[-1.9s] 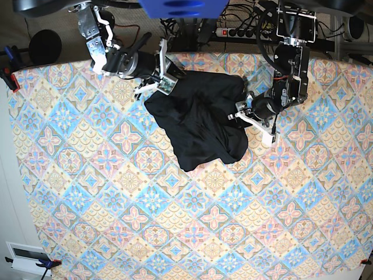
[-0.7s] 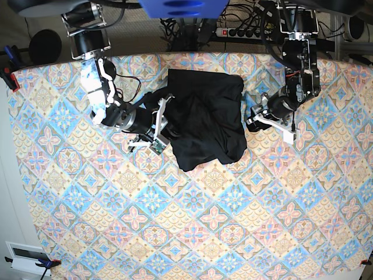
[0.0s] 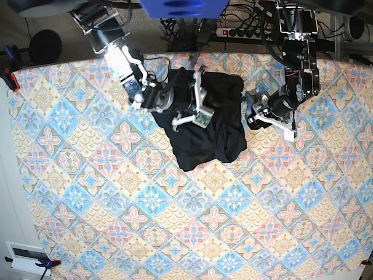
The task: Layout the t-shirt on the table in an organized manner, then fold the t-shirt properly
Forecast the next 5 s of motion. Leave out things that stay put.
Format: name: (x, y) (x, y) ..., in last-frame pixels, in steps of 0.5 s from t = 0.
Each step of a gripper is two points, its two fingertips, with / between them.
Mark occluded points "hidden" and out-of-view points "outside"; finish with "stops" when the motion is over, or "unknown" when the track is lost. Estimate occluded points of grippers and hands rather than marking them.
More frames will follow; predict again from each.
black t-shirt: (202, 116) (202, 116) (202, 116) (203, 116) (205, 115) (206, 115) (206, 115) (206, 115) (206, 115) (208, 115) (210, 115)
robot's left gripper: (257, 124)/(249, 128) (257, 130)/(249, 134) (252, 126)/(244, 129) (248, 119)/(240, 121) (248, 122)/(239, 125) (251, 125)/(243, 128) (269, 139)/(264, 144) (259, 169)/(253, 173) (229, 159)/(221, 161) (251, 135)/(242, 136) (279, 143)/(273, 147)
robot's right gripper: (215, 100)/(214, 103) (216, 111)/(214, 114) (201, 121)/(200, 123) (189, 130)/(188, 132) (208, 110)/(206, 112) (222, 103)/(220, 105) (234, 95)/(233, 97) (227, 94)/(225, 97) (194, 117)/(192, 120) (195, 111)/(193, 113) (195, 111)/(193, 112)

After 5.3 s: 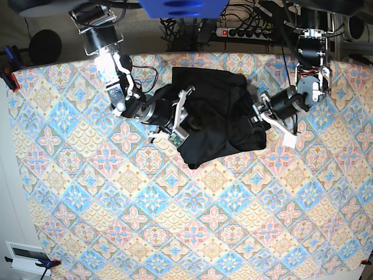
black t-shirt: (212, 115) (212, 115) (212, 115) (212, 115) (212, 114) (210, 114) (210, 114) (207, 114) (199, 118) (200, 122) (200, 122)
robot's left gripper: (245, 129)/(238, 131) (235, 97)/(227, 98) (248, 84)/(241, 86) (251, 103)/(246, 107) (225, 89)/(217, 91) (224, 87)/(215, 88) (219, 84)/(217, 85) (219, 91)/(219, 91) (228, 128)/(228, 128) (245, 152)/(244, 152) (242, 111)/(242, 111)
robot's right gripper: (196, 123)/(194, 125) (178, 131)/(176, 133) (181, 130)/(179, 132) (210, 148)/(208, 151) (221, 141)/(219, 143) (197, 176)/(195, 178) (196, 161)/(194, 163) (189, 152)/(188, 152) (165, 134)/(165, 134) (141, 134)/(141, 134) (144, 127)/(144, 127)

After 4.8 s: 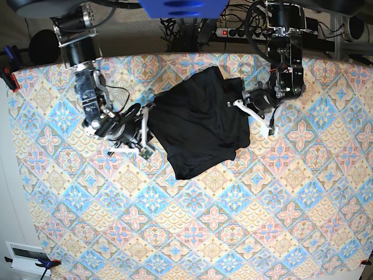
black t-shirt: (200, 122) (198, 124) (196, 128) (196, 132) (196, 132) (196, 132) (196, 132) (191, 133) (167, 139) (136, 146) (115, 150)
robot's left gripper: (241, 113)/(241, 113) (234, 125)/(234, 125) (211, 153)/(211, 153) (237, 149)/(237, 150) (286, 129)/(286, 130) (288, 129)/(288, 129) (288, 131)/(288, 131) (288, 131)/(287, 131) (287, 130)/(287, 131) (287, 131)/(287, 131) (276, 131)/(276, 131)
robot's right gripper: (146, 134)/(146, 134) (144, 126)/(144, 126) (150, 115)/(150, 115) (173, 123)/(173, 123) (221, 137)/(221, 137) (222, 126)/(222, 126) (244, 109)/(244, 109) (240, 110)/(240, 110) (203, 125)/(203, 125) (172, 133)/(172, 133) (145, 141)/(145, 141)

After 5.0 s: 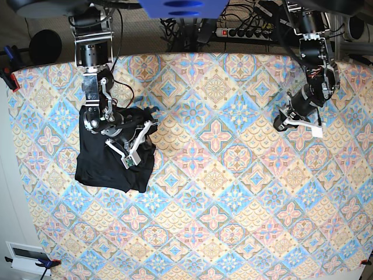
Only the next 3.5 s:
robot's left gripper: (276, 131)/(276, 131) (270, 132)/(270, 132) (273, 132)/(273, 132) (295, 107)/(295, 107) (315, 59)/(315, 59) (310, 15)/(310, 15) (268, 14)/(268, 15) (235, 23)/(235, 23)
robot's right gripper: (145, 141)/(145, 141) (147, 122)/(147, 122) (155, 138)/(155, 138) (130, 98)/(130, 98) (88, 55)/(88, 55) (100, 7)/(100, 7) (124, 10)/(124, 10) (128, 14)/(128, 14)

